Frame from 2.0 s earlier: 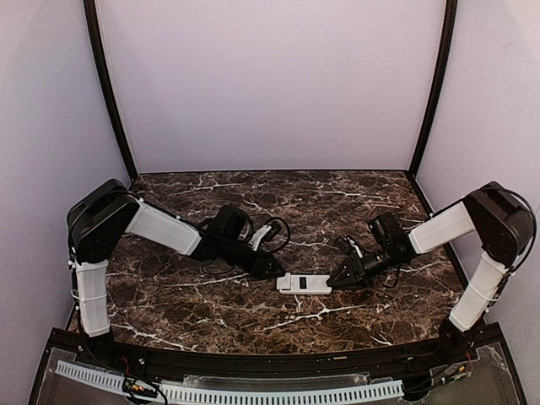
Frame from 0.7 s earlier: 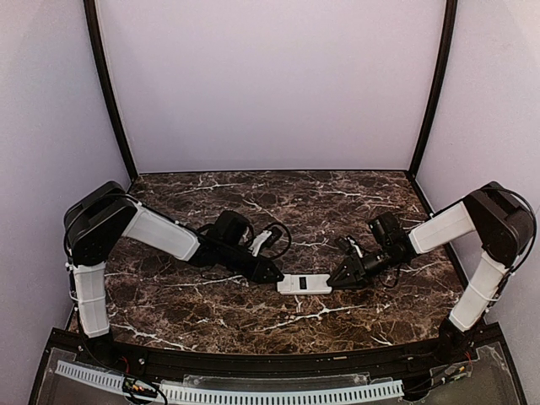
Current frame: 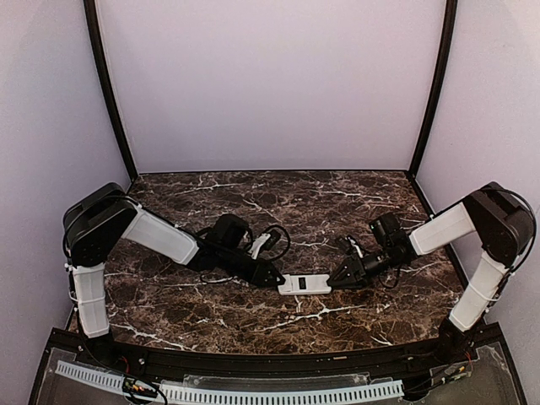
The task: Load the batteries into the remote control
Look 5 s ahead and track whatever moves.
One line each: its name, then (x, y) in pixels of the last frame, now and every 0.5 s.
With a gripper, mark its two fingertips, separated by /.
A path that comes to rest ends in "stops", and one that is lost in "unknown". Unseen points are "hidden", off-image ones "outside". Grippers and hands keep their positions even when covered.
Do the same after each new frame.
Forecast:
right gripper: (328, 284)/(327, 282) (328, 285)/(327, 283) (328, 285)/(327, 283) (328, 286)/(327, 283) (328, 287)/(327, 284) (328, 287)/(327, 284) (327, 287)/(327, 284) (327, 287)/(327, 284) (327, 286)/(327, 283) (325, 282)/(324, 279) (322, 276)/(321, 273)

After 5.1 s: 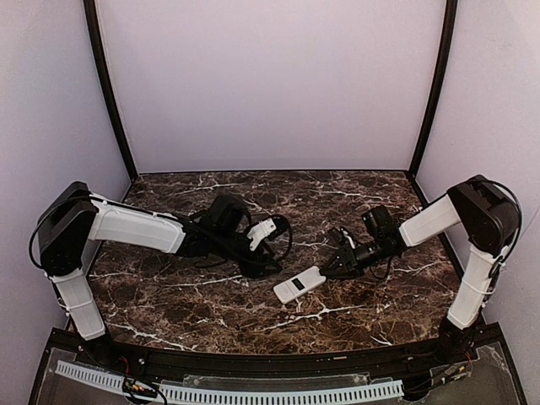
white remote control with red face: (300, 285) (300, 286) (300, 286) (300, 286) (300, 286) (300, 287) (301, 292) (301, 298) stops
left gripper: (280, 271)/(282, 268) (269, 279)/(270, 277) (263, 284)/(265, 281) (261, 286)/(263, 283) (260, 288)/(261, 285) (258, 287)/(260, 284) (259, 287)/(261, 284) (267, 287)/(268, 284) (279, 286)/(280, 284) (285, 285)/(287, 283) (285, 286)/(287, 283)
right gripper: (321, 274)/(320, 271) (323, 278)/(322, 274) (322, 270)/(320, 267) (317, 254)/(316, 252) (311, 245)/(310, 243) (305, 265)/(304, 262) (312, 284)/(310, 281) (310, 295)/(309, 293) (302, 280)/(301, 278) stops

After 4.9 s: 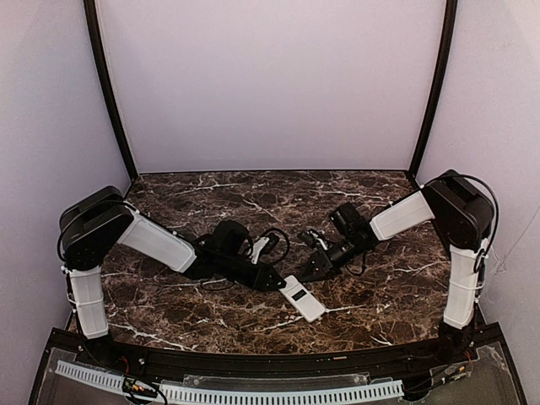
right gripper: (299, 279)/(298, 277) (302, 280)/(301, 277) (305, 280)/(304, 277) (306, 280)/(304, 278) (299, 281)/(297, 278) (295, 280)/(293, 278) (300, 287)/(298, 284) (311, 301)/(310, 299) (322, 316)/(321, 314) (319, 319)/(319, 317) (319, 320)/(318, 317)

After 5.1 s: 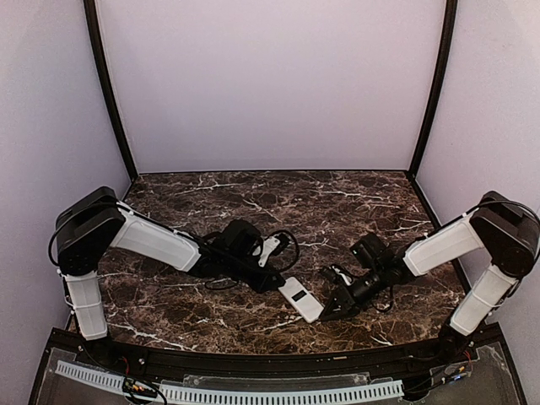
white remote control with red face: (301, 300) (303, 292) (303, 291) (303, 291) (305, 288) (303, 284) (302, 283) (301, 284) (301, 285) (302, 279) (306, 259)
white battery cover: (289, 286) (285, 287) (285, 287) (285, 287) (288, 281) (286, 276) (285, 276) (284, 277) (283, 279) (284, 275) (287, 261)
left gripper: (283, 284)/(285, 282) (275, 301)/(277, 299) (271, 293)/(273, 290) (278, 291)/(280, 289) (282, 292)/(284, 290) (276, 293)/(280, 288) (273, 291)/(280, 276) (279, 292)/(288, 270) (285, 296)/(294, 272) (293, 292)/(299, 267) (303, 276)/(303, 247)
right gripper: (319, 320)/(318, 317) (325, 298)/(324, 295) (331, 292)/(330, 290) (327, 297)/(326, 294) (325, 299)/(324, 296) (324, 296)/(322, 293) (323, 295)/(321, 292) (323, 294)/(322, 291) (324, 293)/(322, 290) (331, 277)/(331, 271) (354, 231)/(358, 218)

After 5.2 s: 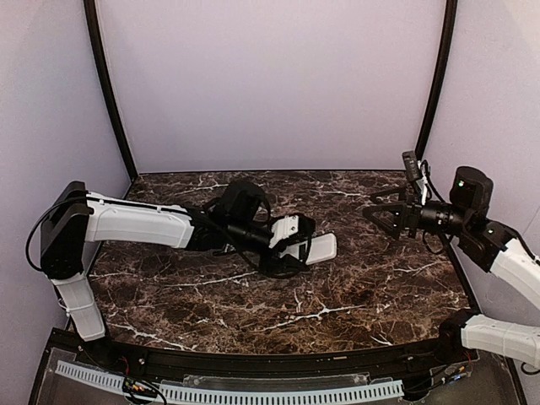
white remote control with red face: (308, 251) (312, 231) (314, 223) (313, 224) (312, 224) (306, 224) (302, 252) (301, 270) (298, 276) (298, 280) (297, 282)
white battery cover: (288, 255) (296, 246) (300, 243) (299, 245) (297, 245) (297, 246) hidden hidden hidden hidden hidden
left gripper: (307, 269)/(305, 239) (315, 251)/(309, 227) (319, 243)/(310, 221) (319, 242)/(310, 222) (315, 248)/(309, 222) (276, 218)/(278, 209) (250, 227)/(252, 222) (237, 233)/(238, 229) (235, 236)/(236, 232) (235, 239)/(236, 235) (233, 241)/(234, 237)
right gripper: (363, 213)/(370, 197) (345, 223)/(347, 203) (328, 225)/(333, 203) (317, 220)/(327, 201) (312, 217)/(321, 205) (302, 211)/(312, 205) (291, 242)/(308, 236) (287, 264)/(304, 255) (282, 270)/(299, 261) (281, 274)/(299, 264) (277, 277)/(299, 265)

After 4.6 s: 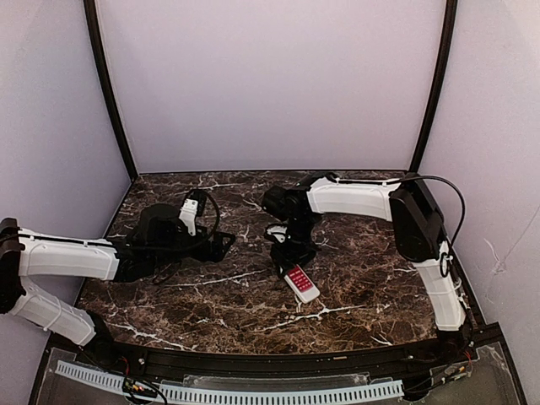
white remote control with red face: (298, 280) (297, 282) (296, 283) (296, 283) (293, 284) (285, 288) (281, 289) stops
left gripper: (235, 240)/(236, 235) (233, 241)/(234, 237) (233, 242)/(234, 238) (235, 240)/(237, 236) (235, 237)/(237, 233) (236, 236)/(238, 232) (240, 237)/(241, 233) (241, 239)/(243, 235) (241, 240)/(243, 236) (224, 226)/(225, 221) (211, 215)/(212, 209)
right gripper: (281, 275)/(299, 265) (277, 278)/(299, 265) (281, 279)/(302, 266) (315, 275)/(321, 269) (310, 282)/(309, 276) (296, 292)/(293, 284) (294, 291)/(290, 284) (296, 283)/(292, 275) (296, 277)/(292, 269) (320, 244)/(319, 239) (337, 221)/(339, 218)

